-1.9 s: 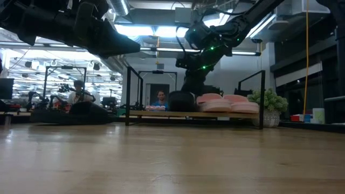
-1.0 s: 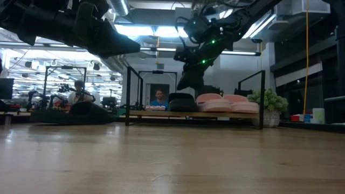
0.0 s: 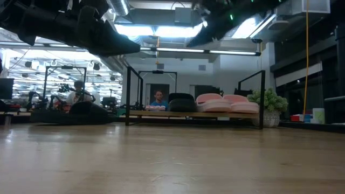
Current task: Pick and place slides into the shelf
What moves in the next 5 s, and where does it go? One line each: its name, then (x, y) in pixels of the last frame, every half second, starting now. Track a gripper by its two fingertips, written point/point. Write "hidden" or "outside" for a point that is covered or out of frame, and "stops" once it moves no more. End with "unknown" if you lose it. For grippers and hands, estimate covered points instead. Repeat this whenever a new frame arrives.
robot's left gripper: (140, 49)/(140, 48) (135, 39)/(135, 39) (116, 47)/(116, 47) (85, 68)/(85, 68) (86, 76)/(86, 77) (93, 76)/(92, 78) (96, 87)/(95, 91) (91, 89)/(89, 94) (87, 95)/(86, 100) (85, 99)/(83, 104) (90, 100)/(89, 105)
robot's right gripper: (187, 46)/(187, 46) (201, 48)/(201, 48) (206, 54)/(206, 54) stops

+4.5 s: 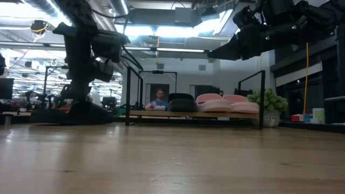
black slide: (74, 115) (80, 115) (81, 115) (82, 105) (82, 81) (93, 64) (112, 52) (133, 46) (153, 60) (156, 67) (155, 81)
robot's left gripper: (85, 99)/(83, 104) (90, 100)/(89, 105) (90, 104)/(90, 104) (88, 102)/(88, 102) (92, 73)/(92, 73) (94, 51)/(94, 51) (107, 33)/(107, 33) (133, 34)/(133, 34) (151, 50)/(151, 50) (153, 57)/(153, 57) (151, 70)/(151, 70)

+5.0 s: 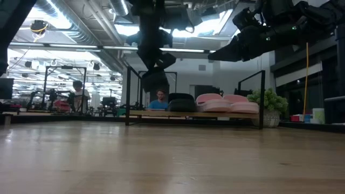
black slide: (155, 81) (154, 87) (153, 93) (152, 97) (151, 100) stops
robot's left gripper: (151, 70)/(151, 70) (151, 78)/(151, 78) (148, 84)/(148, 84) (148, 86)/(148, 86) (149, 88)/(149, 88) (149, 94)/(149, 94) (148, 93)/(149, 95) (149, 92)/(151, 96) (151, 75)/(154, 78) (151, 38)/(153, 39) (145, 61)/(145, 61)

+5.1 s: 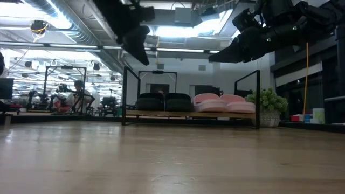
robot's left gripper: (148, 65)/(148, 65) (135, 55)/(135, 55) (110, 35)/(110, 35) (98, 43)/(98, 43) (96, 43)/(96, 43) (95, 50)/(95, 50) stops
robot's right gripper: (208, 61)/(208, 61) (208, 58)/(208, 58) (203, 41)/(203, 41) (227, 2)/(227, 2) (264, 5)/(264, 5) (273, 25)/(272, 25) (273, 32)/(272, 33) (274, 34)/(272, 36) (275, 42)/(273, 43) (281, 40)/(279, 41) (281, 47)/(279, 48)

